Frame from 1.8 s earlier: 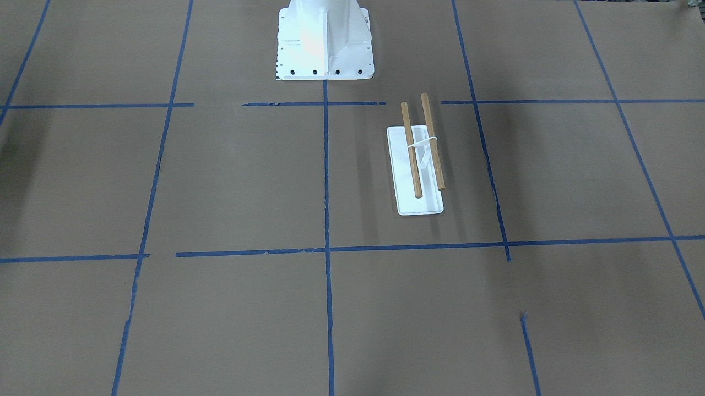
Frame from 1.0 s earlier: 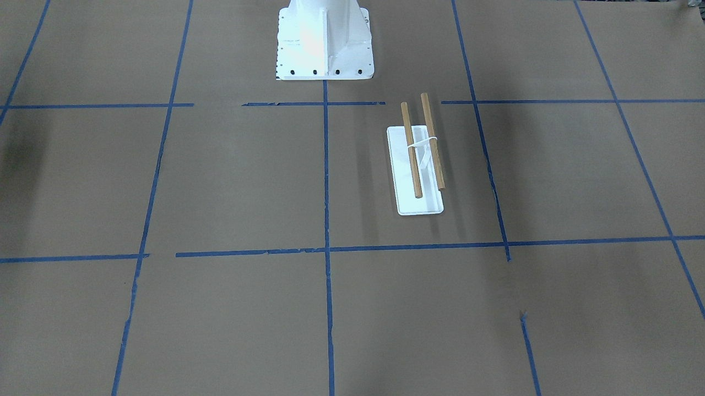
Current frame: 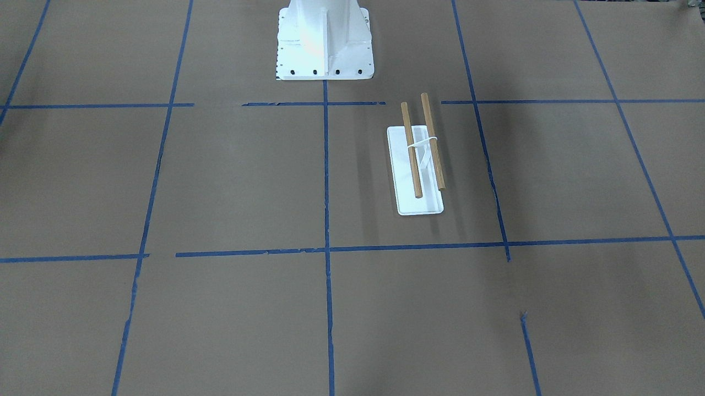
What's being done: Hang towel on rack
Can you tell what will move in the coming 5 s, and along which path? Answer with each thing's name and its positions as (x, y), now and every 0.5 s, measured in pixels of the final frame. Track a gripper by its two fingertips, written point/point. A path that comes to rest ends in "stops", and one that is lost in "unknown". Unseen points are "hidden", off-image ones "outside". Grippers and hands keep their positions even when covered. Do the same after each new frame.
purple towel: hidden hidden hidden hidden hidden hidden (54, 203) (151, 183) (249, 162) (283, 138) (293, 127)
robot's left gripper: outside outside outside outside outside outside (693, 176)/(651, 172) (590, 177)/(559, 175) (497, 164)/(478, 165) (452, 146)/(443, 150) (389, 125)/(386, 130)
robot's right gripper: outside outside outside outside outside outside (27, 197)/(25, 197) (175, 182)/(175, 182) (250, 143)/(250, 144) (274, 112)/(275, 114) (288, 98)/(289, 100)

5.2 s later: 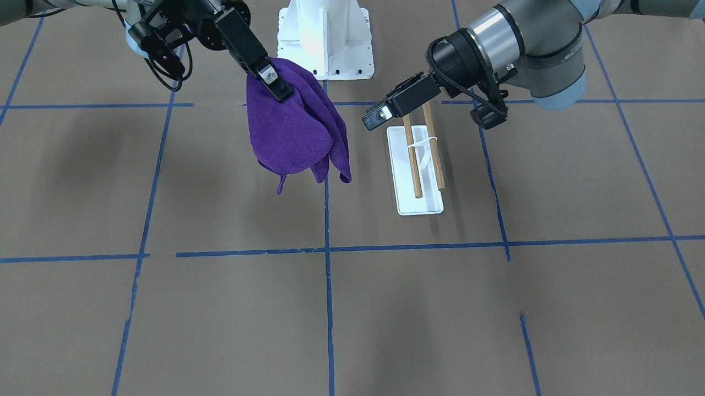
purple towel: (296, 122) (296, 117) (295, 115) (295, 115) (294, 114) (294, 114) (293, 114) (292, 124) (290, 144) (291, 156) (298, 150)
robot's left gripper: (370, 117)/(366, 124) (347, 114)/(345, 121) (339, 115)/(336, 122) (336, 118)/(334, 124) (332, 125)/(331, 130) (330, 128)/(330, 128) (330, 126)/(330, 126) (331, 126)/(331, 126) (332, 126)/(332, 126) (335, 124)/(335, 124) (351, 107)/(351, 107)
robot's right gripper: (289, 97)/(290, 99) (289, 93)/(290, 95) (289, 89)/(290, 91) (289, 89)/(290, 91) (289, 88)/(290, 90) (289, 88)/(290, 90) (286, 86)/(290, 94) (262, 46)/(282, 86) (222, 54)/(242, 95) (185, 90)/(195, 125) (164, 140)/(152, 166)

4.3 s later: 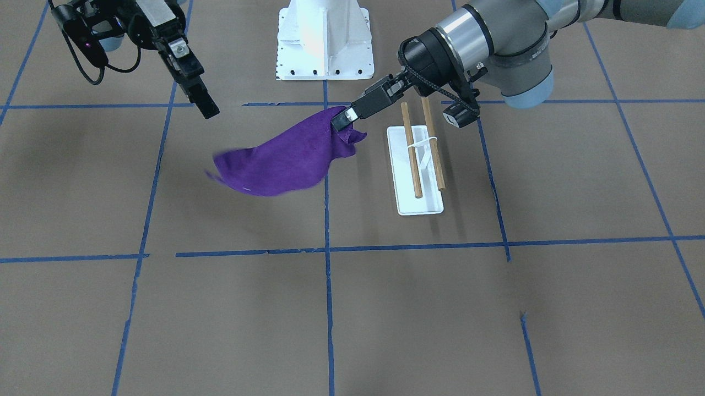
purple towel: (289, 157) (296, 152) (303, 147) (310, 141) (341, 142) (381, 141) (418, 140) (440, 142) (425, 146) (414, 150) (414, 150)
robot's left gripper: (333, 125)/(333, 125) (347, 111)/(346, 111) (352, 94)/(352, 94) (324, 94)/(323, 93) (336, 101)/(335, 100) (382, 110)/(381, 110) (453, 115)/(452, 114) (494, 124)/(493, 124) (500, 144)/(498, 144) (515, 146)/(480, 145) (560, 152)/(516, 149)
robot's right gripper: (197, 77)/(212, 115) (166, 122)/(162, 152) (160, 173)/(131, 188) (133, 202)/(86, 207) (99, 212)/(46, 213) (24, 211)/outside outside outside outside outside outside

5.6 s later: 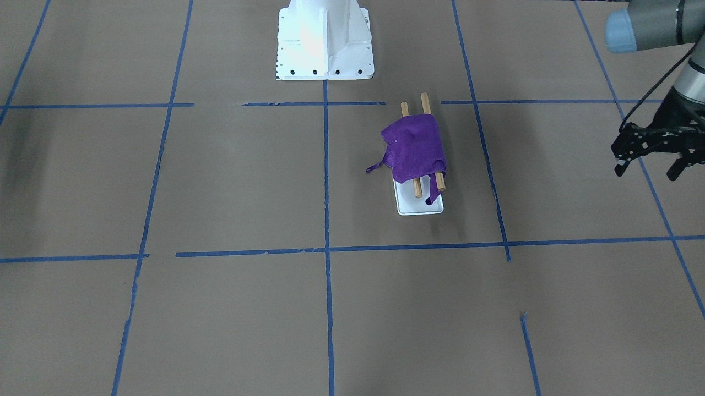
robot's left gripper: (661, 177)/(612, 173) outside/(693, 168) outside outside outside outside outside stops

